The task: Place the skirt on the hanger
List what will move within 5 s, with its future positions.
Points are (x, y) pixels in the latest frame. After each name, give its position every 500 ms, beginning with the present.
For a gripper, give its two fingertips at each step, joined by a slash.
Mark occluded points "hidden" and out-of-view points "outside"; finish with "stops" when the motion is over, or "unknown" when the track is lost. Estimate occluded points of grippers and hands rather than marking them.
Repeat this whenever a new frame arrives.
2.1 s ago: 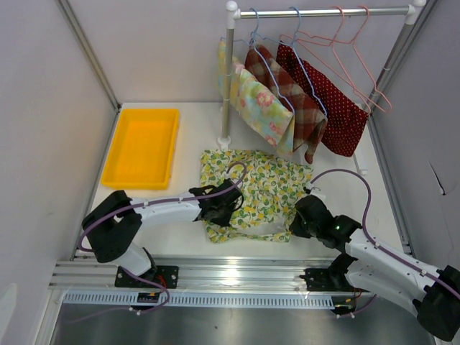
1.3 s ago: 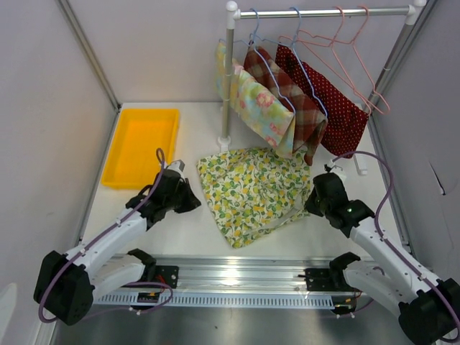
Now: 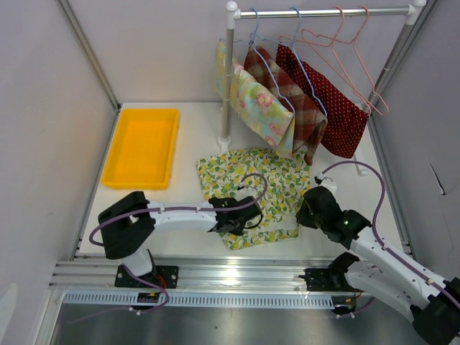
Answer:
lemon-print skirt: (256, 194) (257, 195) (253, 196) (247, 197) (248, 198) (248, 196) (255, 193) (260, 191) (260, 191) (258, 192) (256, 193)
robot's left gripper: (234, 226)/(239, 228) (230, 226)/(230, 226) (202, 225)/(202, 225) (195, 227)/(203, 225) (188, 214)/(202, 210) (199, 190)/(199, 190) (198, 169)/(198, 169) (197, 172)/(202, 171) (210, 206)/(220, 206) (209, 214)/(209, 214) (199, 218)/(203, 217)
robot's right gripper: (297, 215)/(302, 216) (298, 218)/(303, 219) (299, 221)/(304, 222) (294, 215)/(306, 219) (293, 214)/(308, 220) (291, 205)/(304, 212) (309, 206)/(309, 206) (309, 196)/(320, 204) (308, 196)/(319, 203) stops

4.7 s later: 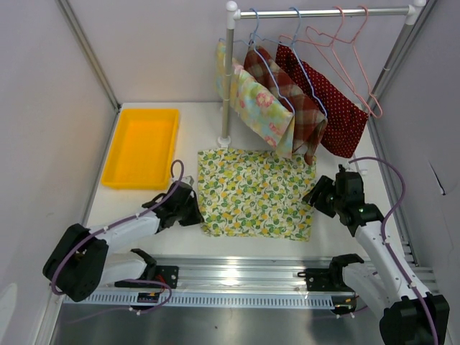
pink wire hanger: (350, 61) (350, 61) (350, 61) (350, 61) (347, 58) (351, 59) (362, 63) (368, 64) (364, 85) (322, 127) (286, 173)
robot's left gripper: (203, 220)/(203, 220) (196, 209)/(207, 207) (194, 184)/(206, 185) (195, 185)/(207, 186) (194, 187)/(205, 189) (193, 188)/(204, 190) (193, 189)/(205, 191) (194, 188)/(205, 190) (195, 188)/(206, 190) (196, 186)/(207, 188) (188, 177)/(199, 180)
robot's right gripper: (304, 198)/(315, 205) (311, 166)/(324, 172) (369, 67)/(385, 75) (355, 46)/(370, 51) (340, 36)/(356, 39) (344, 39)/(354, 40) (355, 38)/(356, 38) (366, 36)/(366, 36) (383, 55)/(383, 55) (366, 87)/(366, 87) (243, 172)/(243, 172)

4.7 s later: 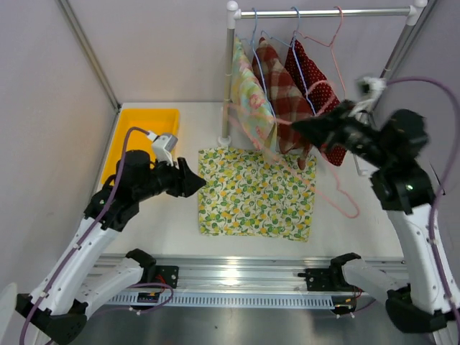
lemon-print skirt: (256, 193) (256, 193) (256, 193) (256, 193) (256, 193) (256, 193) (254, 194) (248, 199) (242, 202) stops
pink wire hanger: (302, 147) (271, 197) (245, 238) (245, 239) (244, 239) (244, 237) (244, 234) (243, 231) (244, 229) (243, 224) (244, 217)
robot's left gripper: (194, 178)/(205, 181) (190, 189)/(201, 192) (201, 225)/(211, 226) (194, 226)/(207, 225) (195, 229)/(207, 227) (202, 228)/(211, 226) (206, 220)/(206, 220) (188, 213)/(188, 213) (173, 208)/(173, 208) (171, 209)/(181, 203) (216, 221)/(220, 222)
robot's right gripper: (292, 122)/(292, 122) (231, 203)/(231, 203) (231, 220)/(231, 220) (232, 220)/(232, 220) (230, 219)/(231, 219) (232, 219)/(232, 219) (235, 215)/(235, 215) (237, 211)/(238, 211) (240, 210)/(240, 210) (242, 208)/(242, 208) (239, 199)/(239, 199)

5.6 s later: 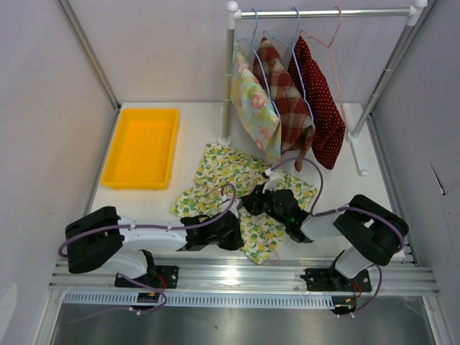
lemon-print skirt: (244, 201) (246, 203) (250, 210) (252, 213) (254, 214) (260, 216) (267, 219) (283, 212) (305, 213) (321, 229) (338, 217)
pink wire hanger: (245, 215) (247, 213) (254, 210) (257, 210) (261, 212) (267, 213) (274, 213) (300, 196) (328, 189) (340, 201) (359, 187)
robot's left gripper: (243, 244)/(243, 244) (240, 251)/(240, 251) (227, 257)/(227, 257) (226, 258)/(226, 258) (227, 259)/(227, 259) (228, 252)/(232, 253) (227, 220)/(233, 221) (226, 195)/(232, 195) (241, 145)/(250, 147) (255, 138)/(264, 140) (249, 141)/(258, 142)
robot's right gripper: (240, 198)/(241, 198) (244, 196)/(244, 196) (254, 188)/(255, 188) (254, 191)/(255, 191) (260, 192)/(260, 192) (260, 194)/(261, 194) (260, 190)/(260, 190) (287, 168)/(288, 168) (311, 169)/(312, 169) (330, 170)/(330, 170) (363, 163)/(363, 163)

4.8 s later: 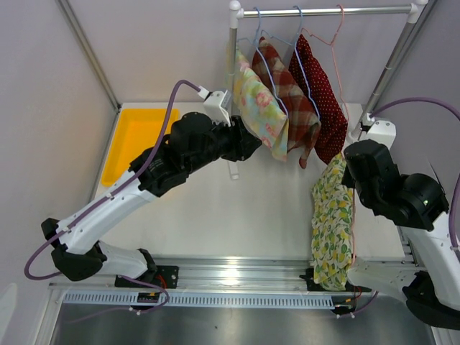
lemon-print skirt: (333, 224) (344, 205) (356, 162) (353, 146) (354, 131) (357, 112) (350, 95) (343, 83) (348, 91) (357, 100) (354, 96)
pink wire hanger: (351, 198) (369, 171) (382, 127) (378, 110) (380, 97) (383, 82) (379, 65) (370, 57) (368, 61) (372, 64) (371, 63)
robot's left gripper: (251, 139)/(260, 141) (245, 147)/(254, 149) (235, 166)/(243, 169) (236, 171)/(243, 174) (233, 172)/(240, 176) (234, 175)/(241, 179) (234, 175)/(241, 180) (236, 177)/(243, 181) (236, 178)/(243, 182) (228, 174)/(240, 181) (216, 170)/(230, 177)
robot's right gripper: (352, 166)/(352, 166) (373, 148)/(374, 148) (386, 99)/(386, 100) (374, 79)/(374, 79) (383, 74)/(383, 74) (386, 56)/(386, 56) (378, 44)/(378, 44) (369, 28)/(370, 28) (360, 40)/(360, 40) (366, 47)/(393, 58) (360, 113)/(385, 126)

